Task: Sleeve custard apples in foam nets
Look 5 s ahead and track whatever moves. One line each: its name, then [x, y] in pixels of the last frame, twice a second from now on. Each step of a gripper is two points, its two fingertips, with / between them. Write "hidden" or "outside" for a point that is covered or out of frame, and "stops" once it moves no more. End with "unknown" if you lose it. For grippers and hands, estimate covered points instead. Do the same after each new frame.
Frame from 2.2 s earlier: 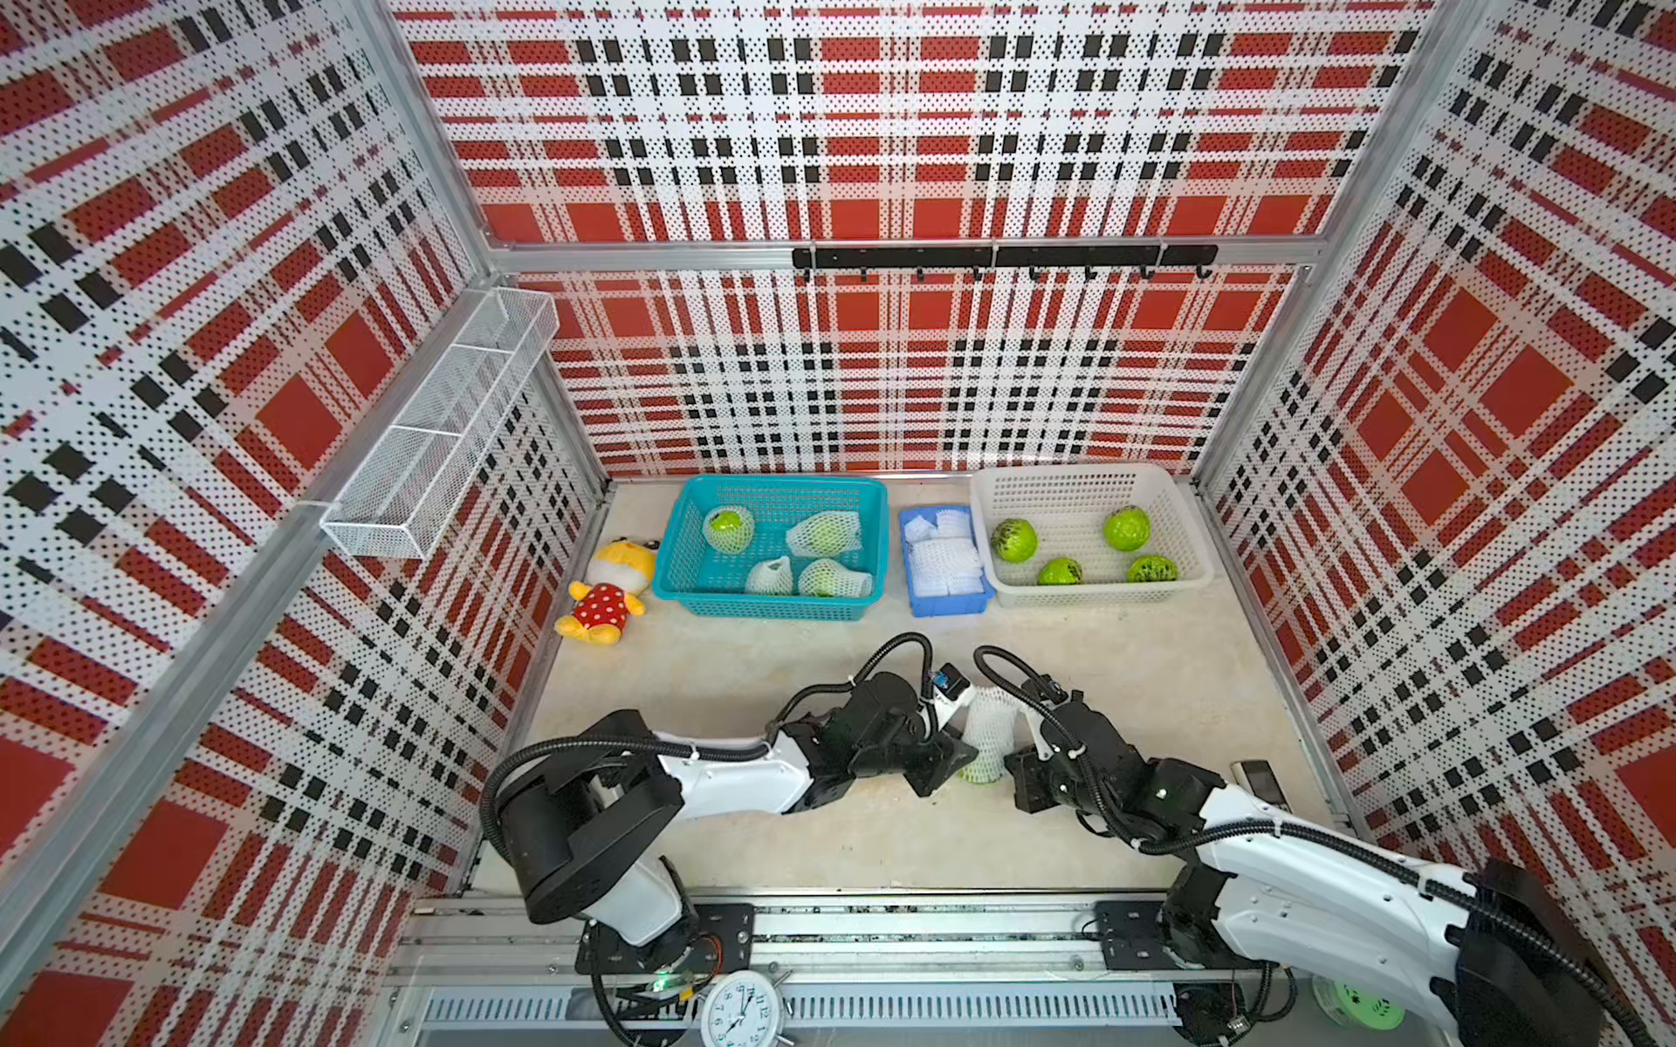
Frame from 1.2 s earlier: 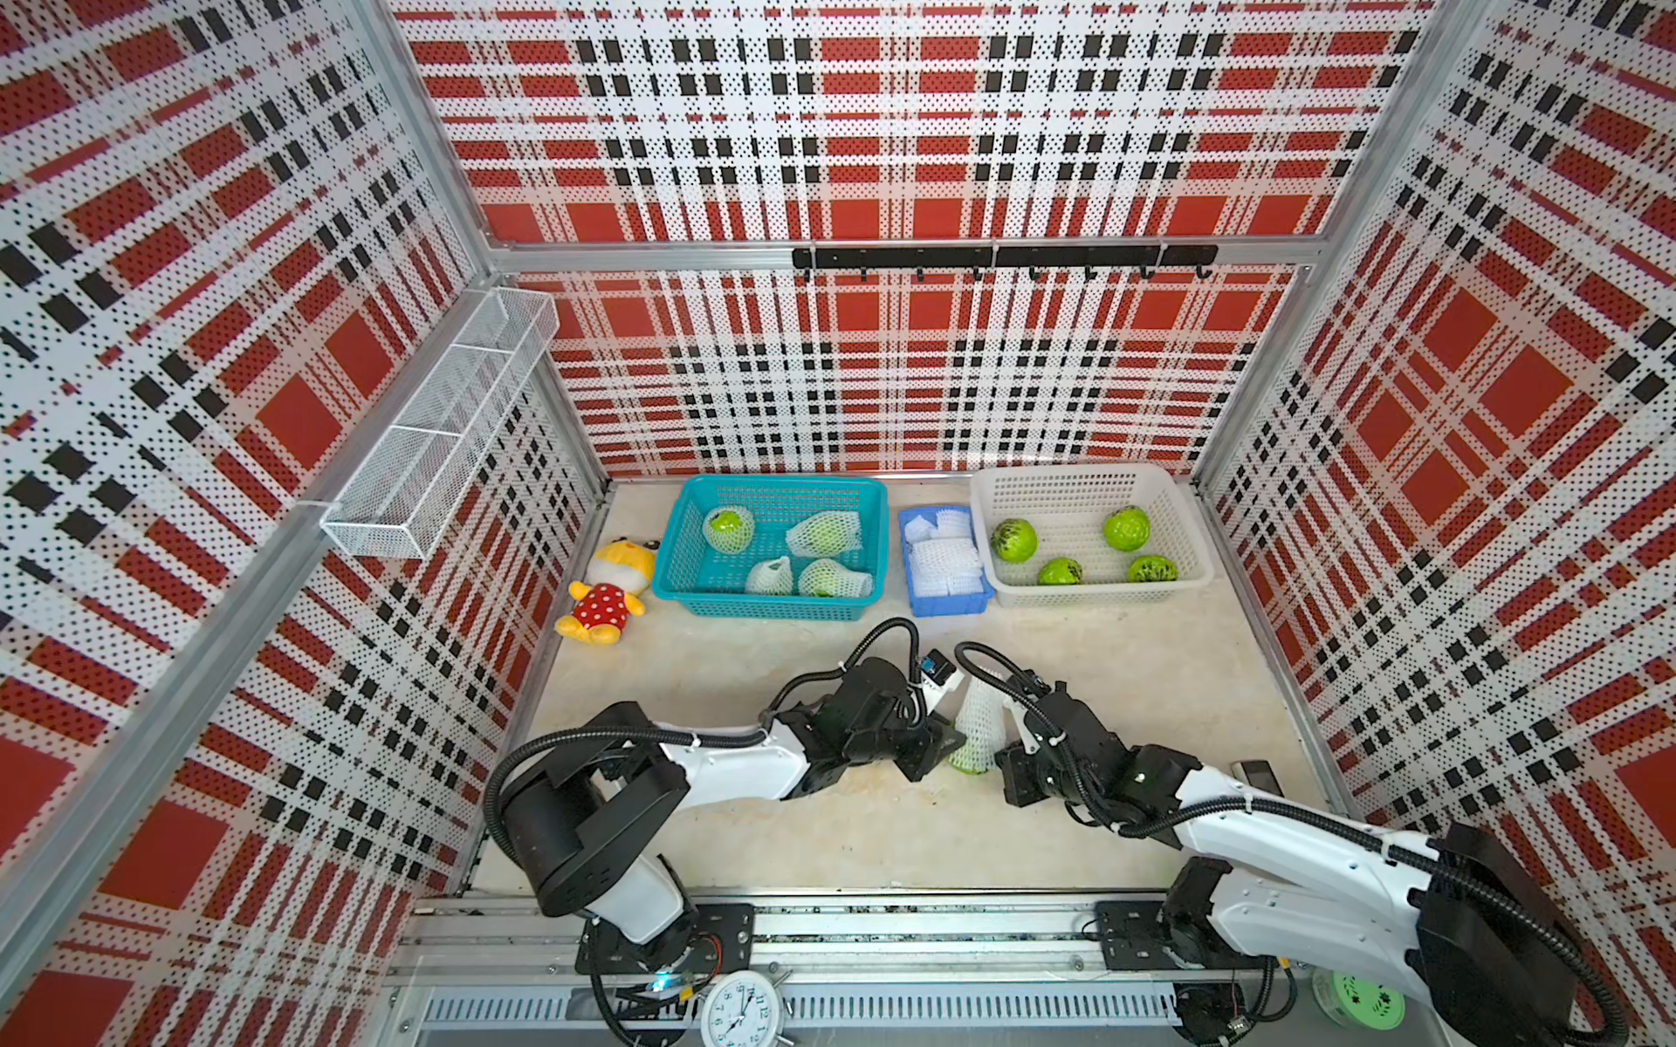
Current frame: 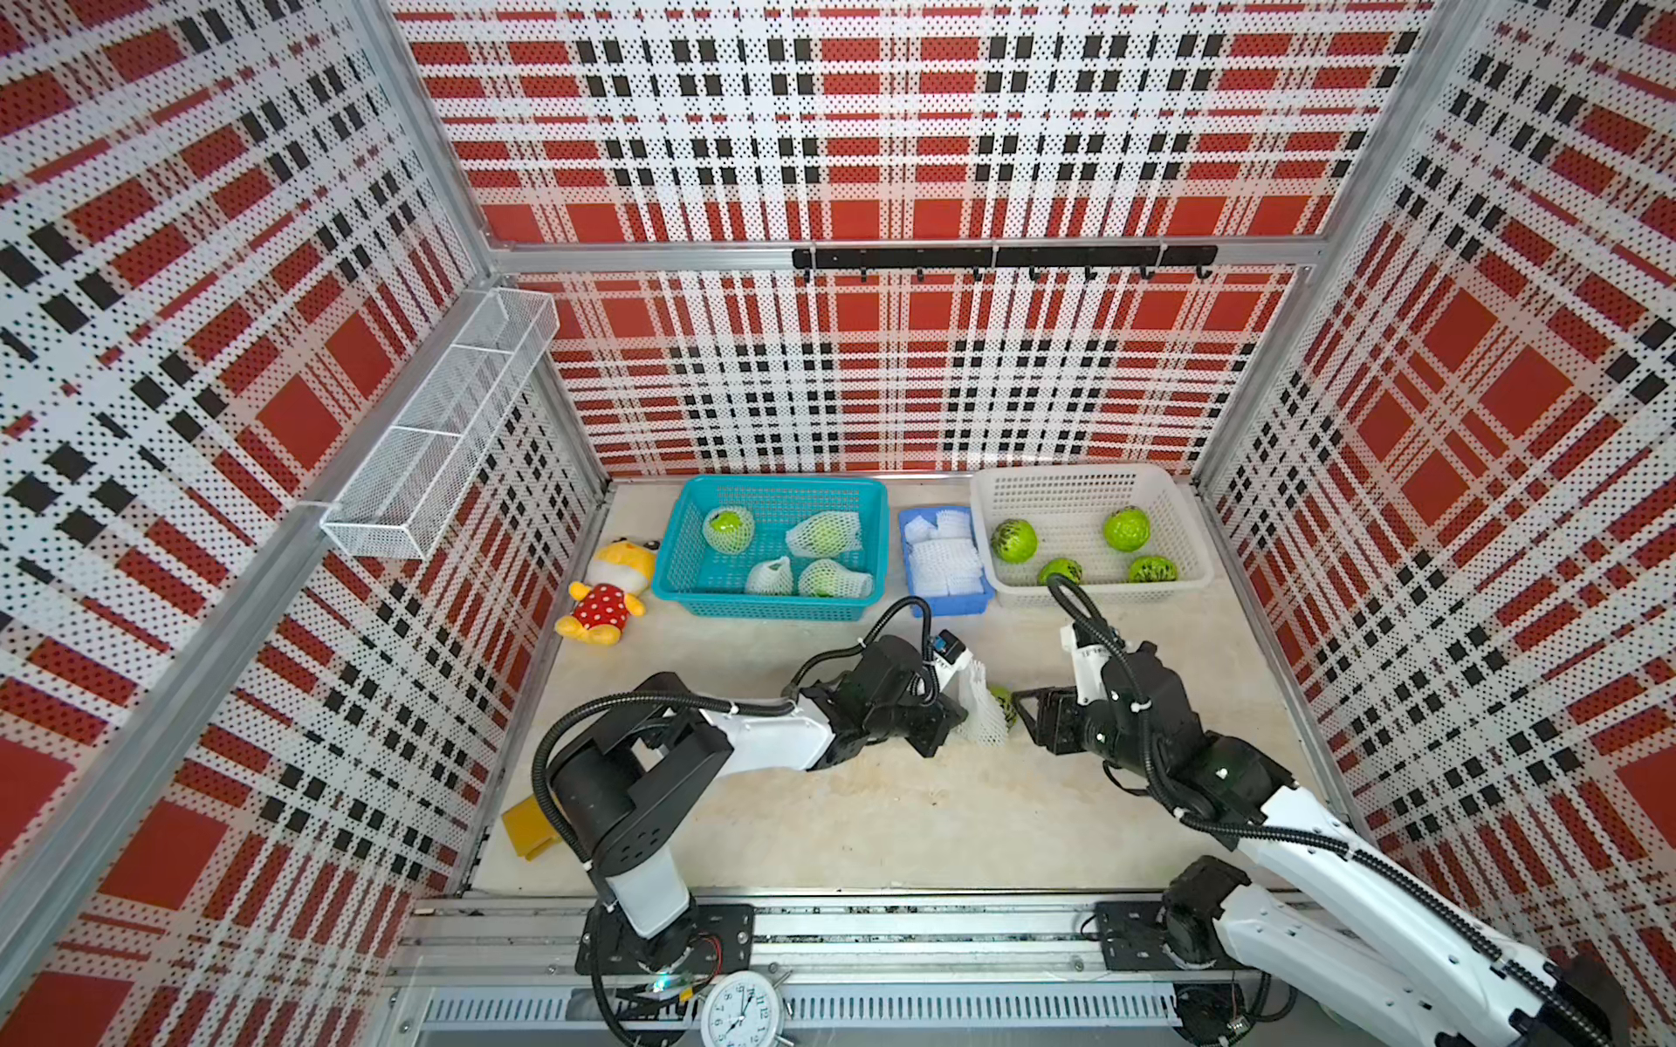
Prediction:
white foam net: [979, 701] [988, 693] [996, 685] [998, 688] [998, 693] [982, 722] [952, 760] [944, 755] stops
robot's left gripper: [962, 713]/[966, 717] [964, 708]/[968, 711] [964, 692]/[976, 702] [966, 685]/[979, 696] [973, 665]/[991, 680] [972, 661]/[993, 679] [927, 634]/[960, 654] [900, 725]/[941, 743] [903, 799]/[959, 799] stops
robot's right gripper: [1014, 695]/[1046, 694] [1009, 694]/[1050, 711] [1008, 676]/[1049, 700] [1017, 656]/[1055, 681] [1001, 657]/[1034, 677] [1013, 645]/[1052, 665] [1020, 670]/[1057, 685] [1010, 703]/[1048, 715] stops

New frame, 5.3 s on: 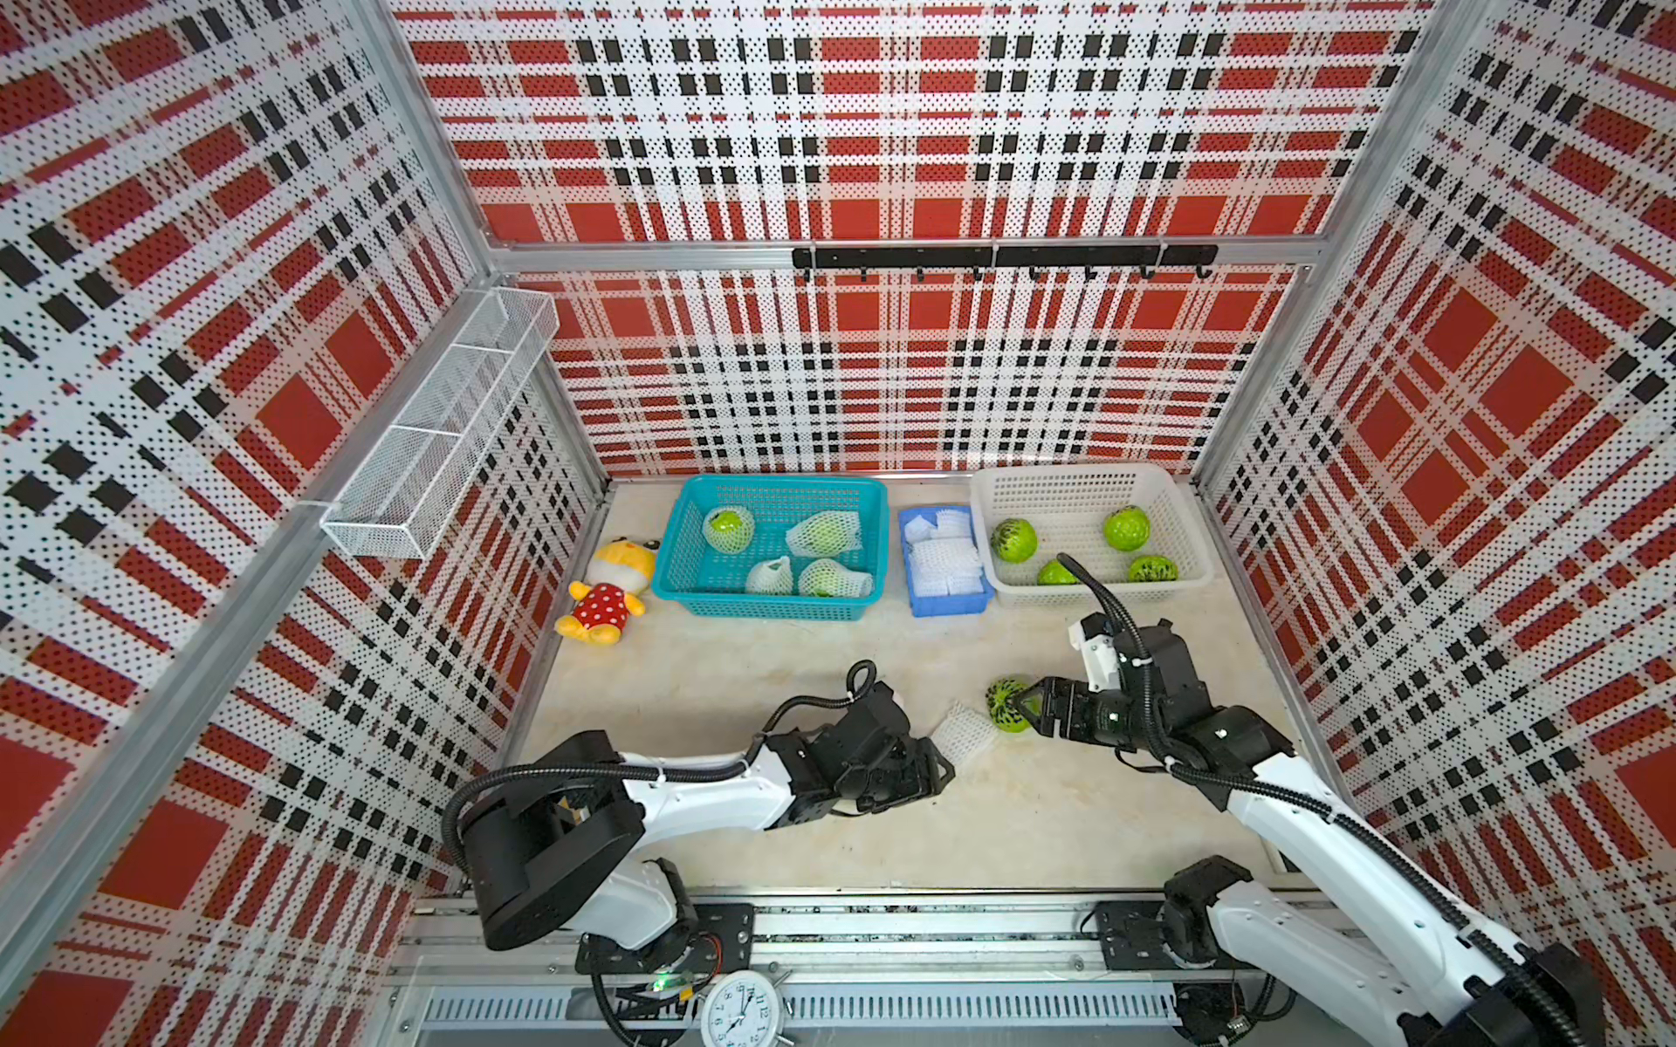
white foam net: [951, 743] [958, 746] [966, 748] [948, 727] [908, 667] [951, 644] [968, 645] [982, 647] [987, 643] [1002, 617] [985, 550]
robot's left gripper: [916, 784]/[952, 771] [911, 774]/[936, 764] [923, 759]/[936, 752] [911, 738]/[913, 737] [861, 659]/[863, 660] [913, 632]/[914, 633] [932, 636]/[933, 637] [934, 636]/[935, 636] [933, 634]/[934, 634] [894, 621]/[916, 629] [947, 650]/[965, 652]
robot's right gripper: [1014, 701]/[1055, 709] [1019, 700]/[1060, 708] [1022, 703]/[1064, 710] [1031, 704]/[1074, 711] [1023, 668]/[1050, 677] [1009, 661]/[1021, 666] [1007, 654]/[1015, 659] [1011, 654]/[1015, 655] [1019, 656]/[1019, 656] [1032, 612]/[1032, 613] [1020, 556]/[1019, 557]

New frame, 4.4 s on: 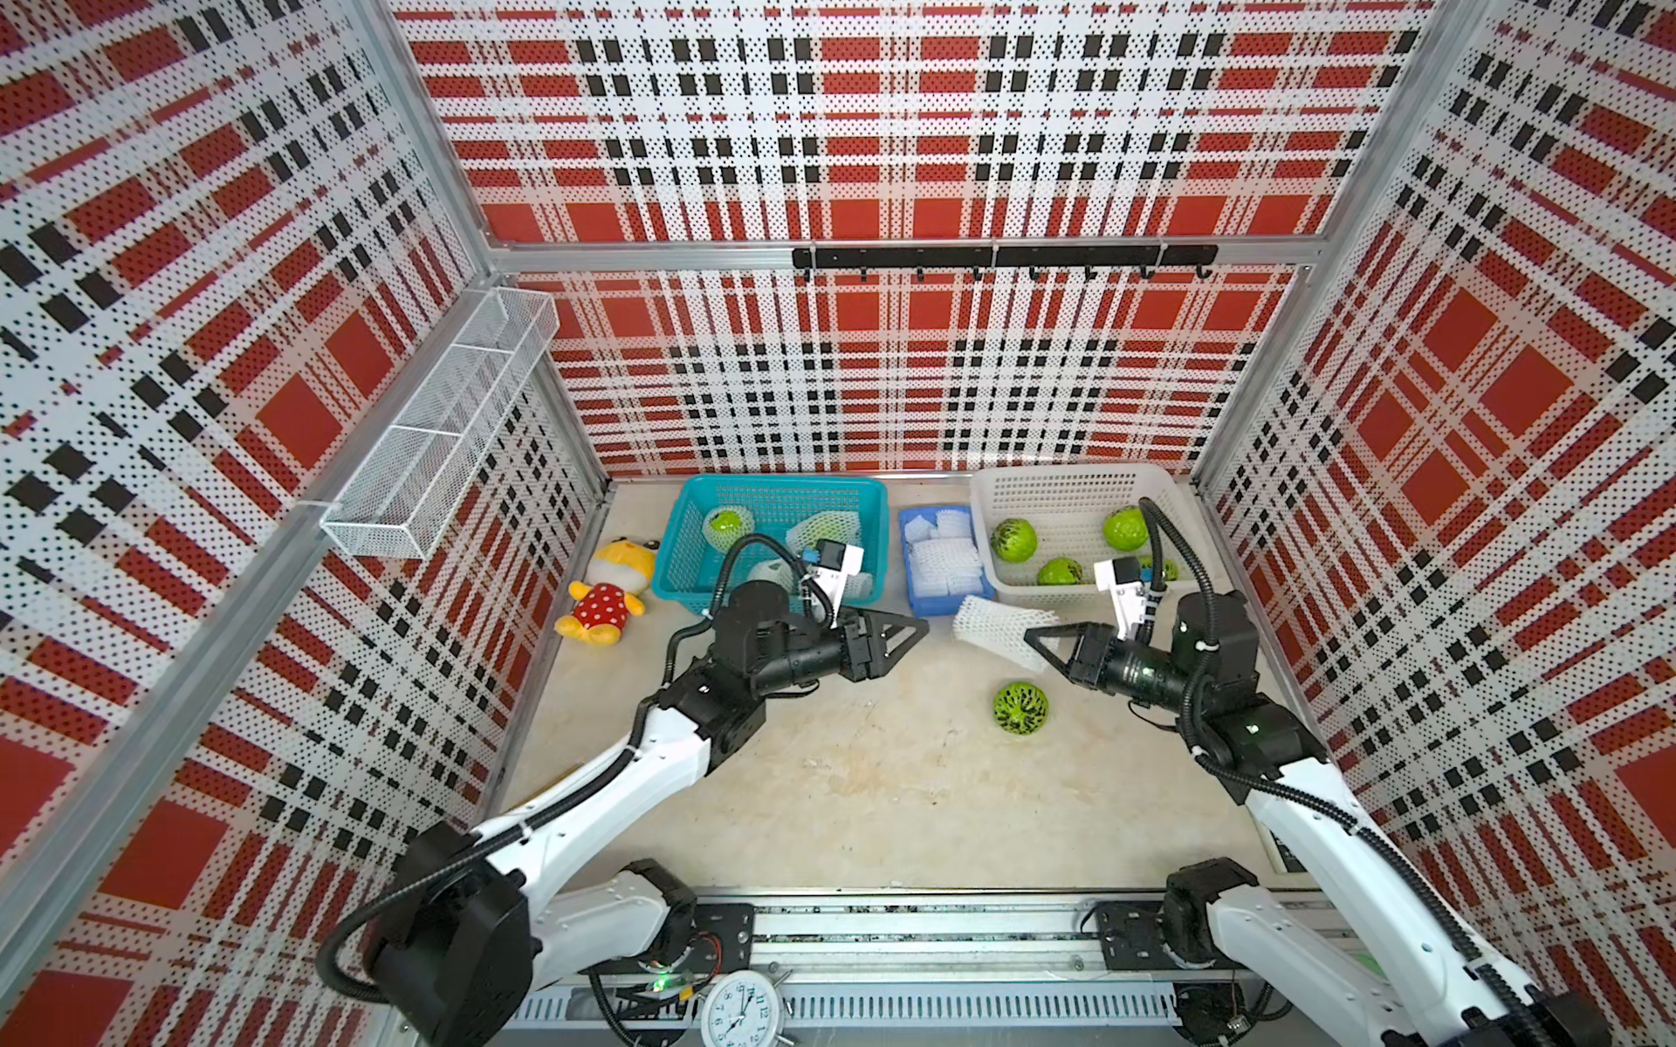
white foam net: [1006, 631] [988, 563] [981, 549] [977, 547] [987, 588] [1000, 649] [1008, 696] [1011, 696] [1019, 696] [1038, 698] [1053, 696]
robot's left gripper: [904, 620]/[925, 627] [930, 659]/[951, 663] [997, 595]/[1008, 612] [997, 579]/[1007, 596] [989, 573]/[998, 588] [998, 600]/[1011, 618] [1010, 643]/[1025, 659] [1017, 637]/[1032, 652] [1020, 641]/[1035, 655] [1033, 632]/[1048, 647] [1015, 652]/[1044, 680]
robot's right gripper: [1028, 634]/[1028, 634] [1021, 562]/[1021, 563] [1012, 553]/[1012, 554] [1019, 568]/[1019, 569] [1018, 612]/[1018, 612] [1021, 659]/[1021, 660] [1021, 693]/[1021, 694] [1013, 689]/[1014, 690] [1030, 687]/[1031, 688] [1047, 708]/[1047, 709] [1053, 706]/[1053, 707]

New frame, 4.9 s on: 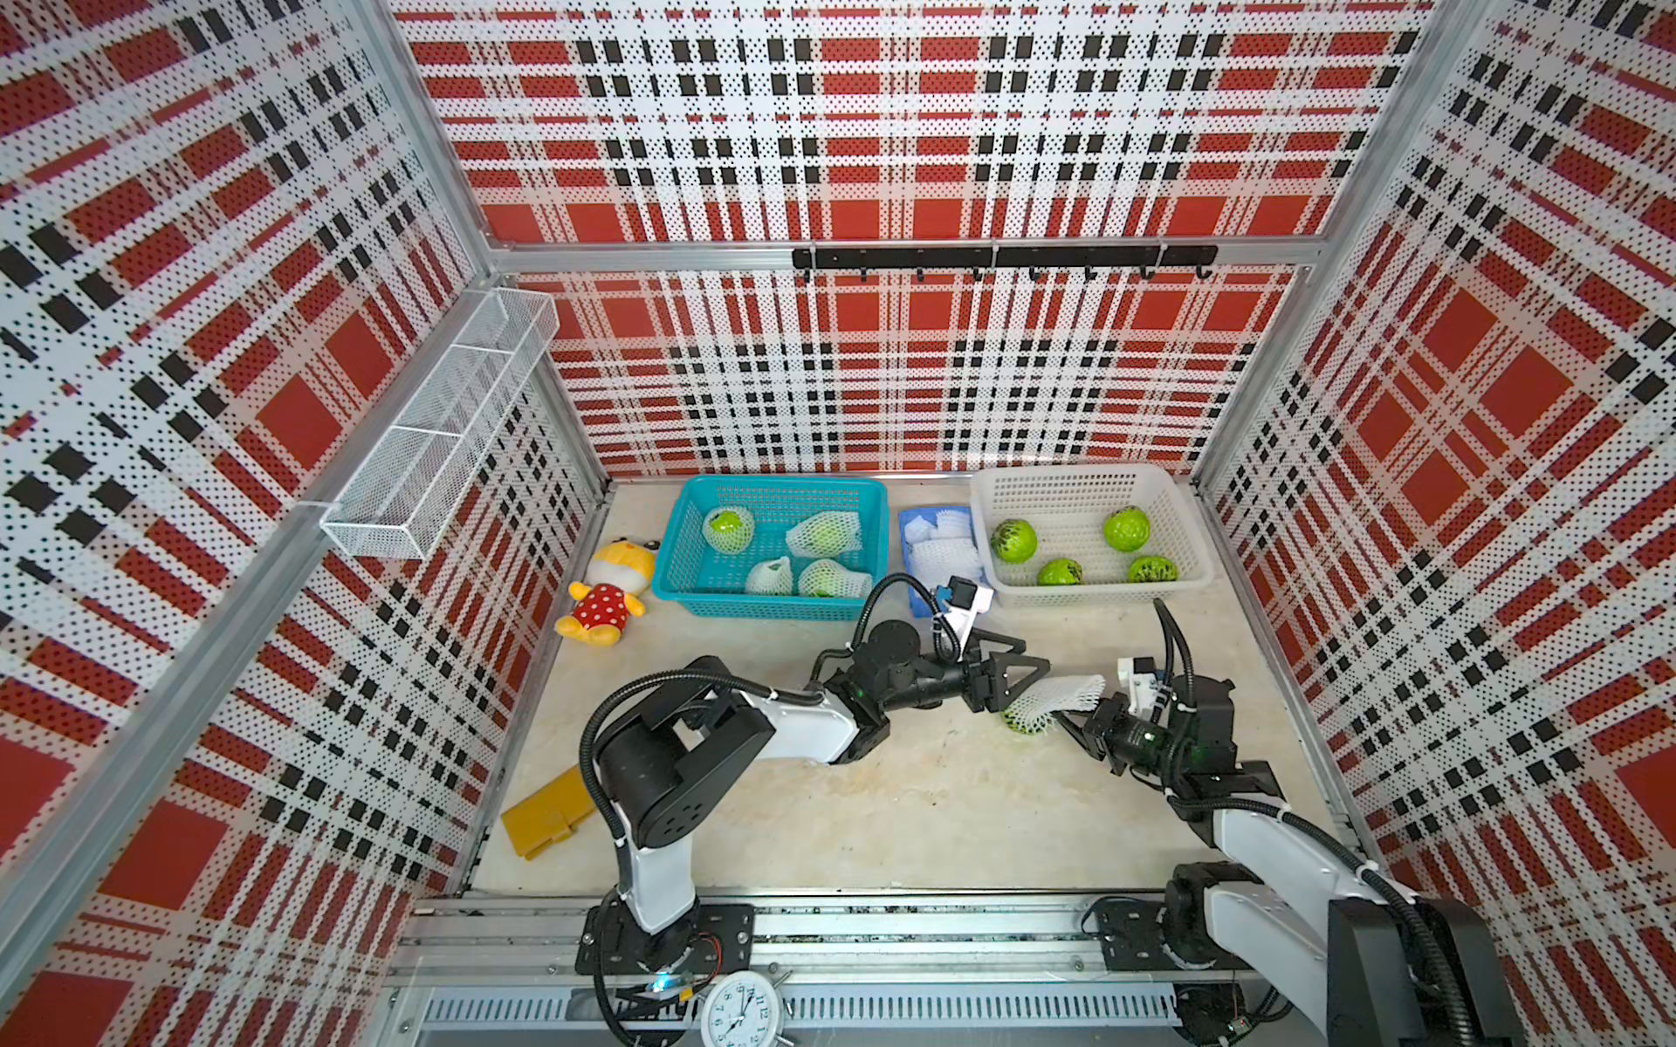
white foam net: [1053, 699] [1053, 683] [1048, 677] [1045, 673] [1047, 673] [1047, 670] [1040, 675] [1053, 675] [1050, 665] stops
robot's left gripper: [1025, 645]/[1048, 667] [1006, 652]/[1041, 699] [1008, 678]/[1033, 719] [1005, 687]/[1020, 709] [1013, 689]/[1017, 696] [1014, 689]/[1015, 690] [1003, 692]/[1004, 694] [993, 688]/[994, 690] [987, 665]/[1002, 682] [1005, 646]/[1025, 681] [1012, 669]/[1024, 695]

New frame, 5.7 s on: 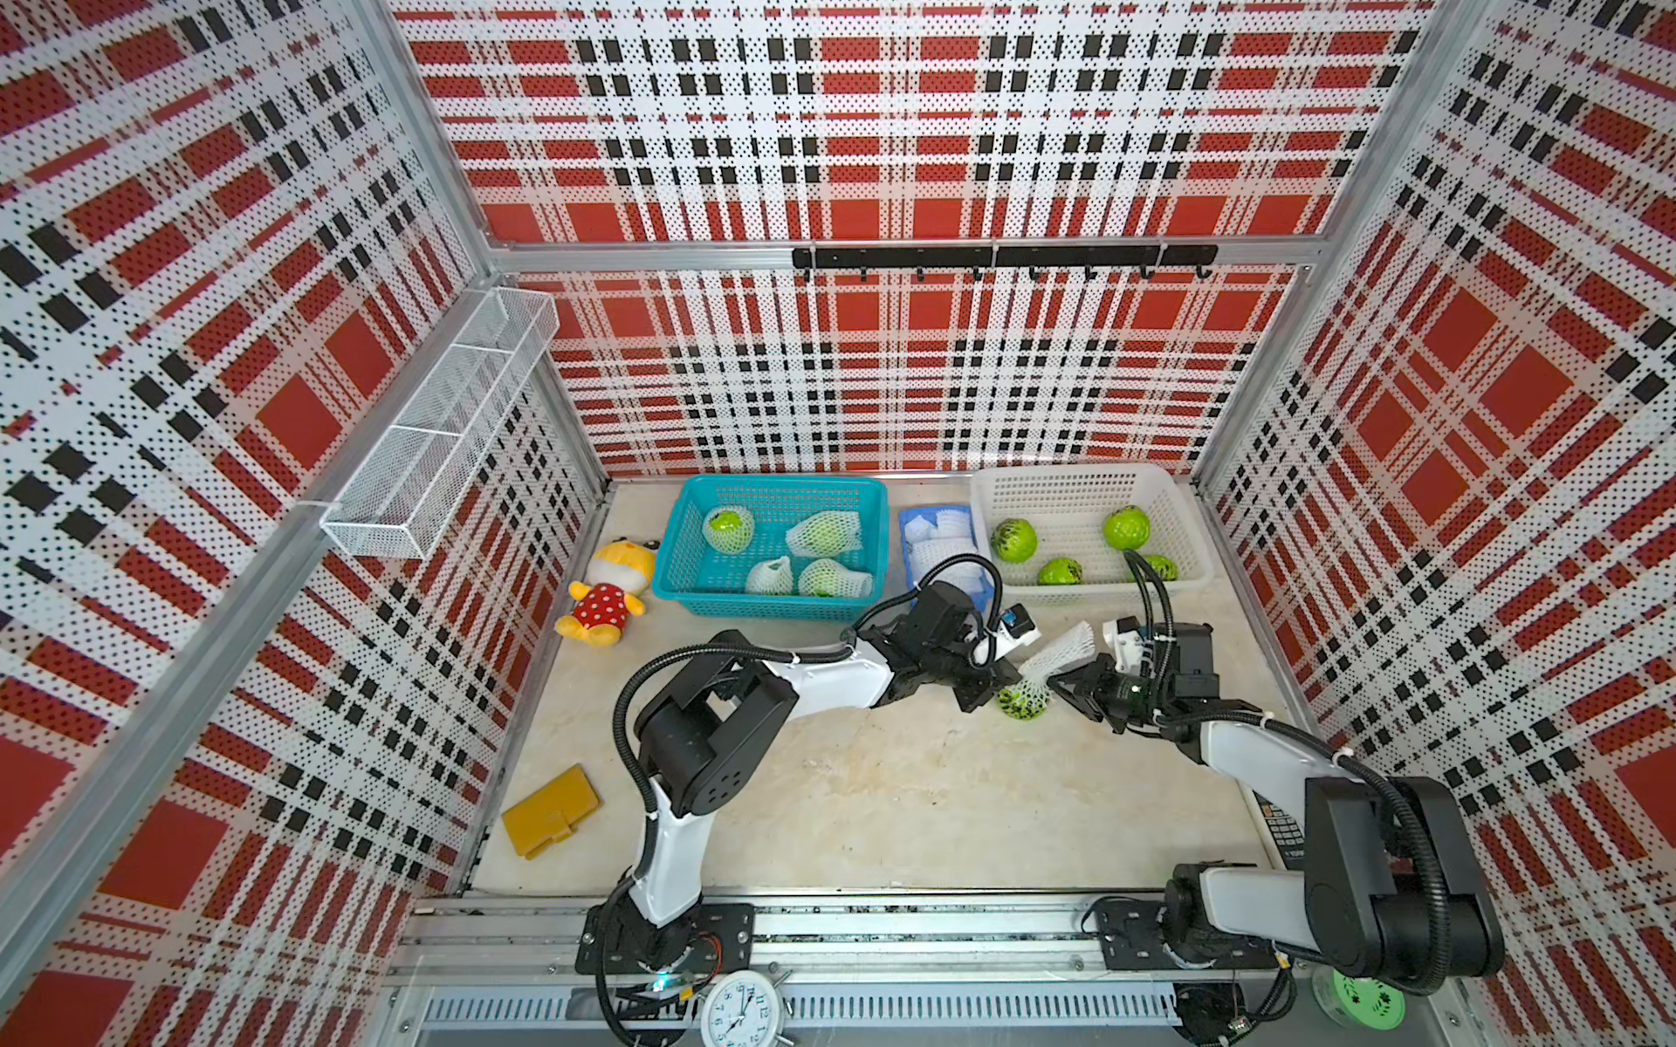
green custard apple: [1021, 696] [1021, 696] [1019, 699] [1019, 701] [1017, 701] [1015, 704] [1013, 695] [1013, 635] [1013, 623] [1013, 623] [997, 643]
white foam net: [1053, 660] [1050, 667] [1040, 673] [1040, 677] [1037, 679] [1031, 686] [1024, 696] [1011, 694] [1000, 648] [937, 590] [905, 573]
robot's left gripper: [1019, 679]/[1020, 681] [1015, 681]/[1017, 684] [1006, 690]/[1007, 693] [1005, 693]/[1006, 695] [1001, 701]/[1002, 703] [993, 706]/[995, 708] [988, 716]/[989, 718] [983, 723]/[985, 724] [977, 688]/[978, 690] [917, 624]/[919, 625] [880, 612]/[882, 614]
robot's right gripper: [1048, 682]/[1049, 683] [1053, 693]/[1054, 694] [1046, 696]/[1047, 698] [1047, 700]/[1048, 701] [1043, 707]/[1044, 707] [1038, 705]/[1039, 706] [1038, 717]/[1039, 718] [1037, 725]/[1038, 726] [1054, 633]/[1087, 650] [1015, 633]/[1066, 655] [996, 625]/[1048, 645]

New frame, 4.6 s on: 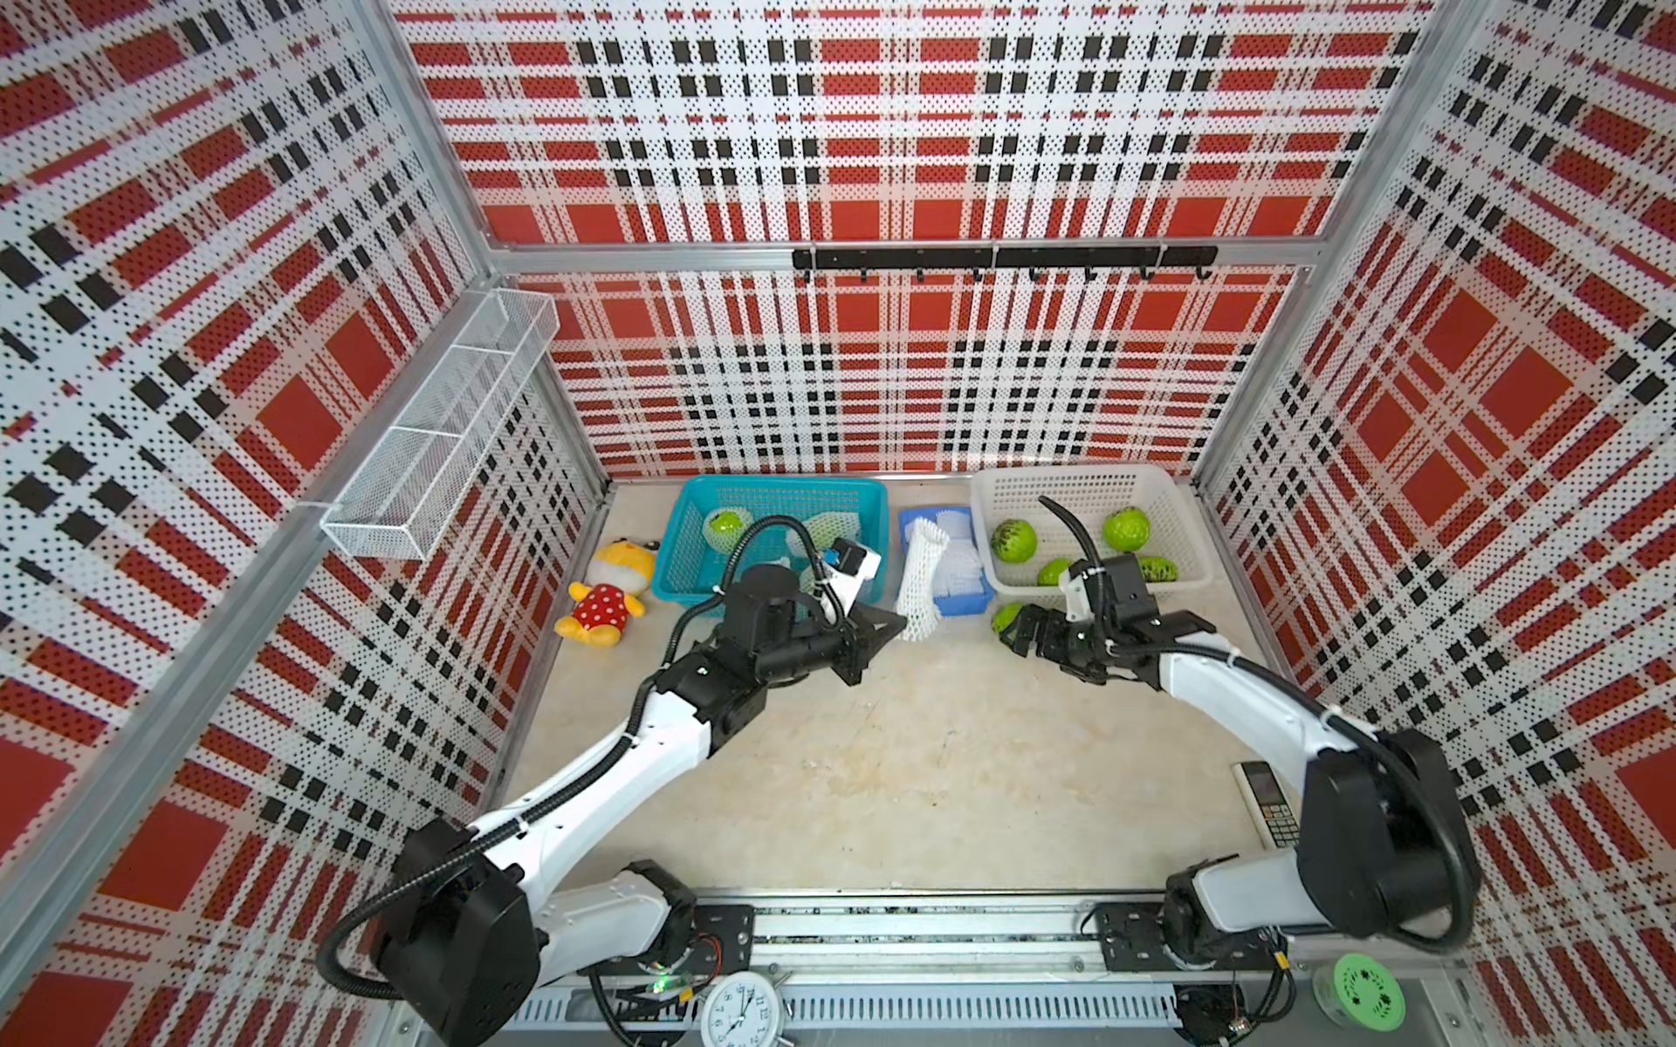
green custard apple: [1013, 623] [993, 648] [973, 674] [953, 699] hidden [914, 743] stops
white foam net: [922, 578] [901, 571] [880, 565] [859, 558] [825, 576] [817, 581] [830, 594] [896, 645] [919, 670] [918, 681] [920, 694]
robot's left gripper: [904, 621]/[905, 623] [880, 614]/[882, 615] [880, 615]/[882, 616] [847, 605]/[849, 606] [817, 622]/[819, 624] [810, 628]/[812, 629] [824, 642]/[826, 643] [886, 694]/[888, 695] [901, 713]/[903, 714] [899, 717]/[901, 718] [905, 738]/[906, 739]
robot's right gripper: [1004, 634]/[1056, 656] [997, 625]/[1049, 645] [991, 626]/[1030, 637] [941, 715]/[984, 705] [941, 753]/[981, 733] [912, 773]/[958, 736] [923, 737]/[970, 700] [944, 708]/[967, 682] [921, 705]/[942, 681] [915, 703]/[935, 682] [946, 657]/[978, 637]

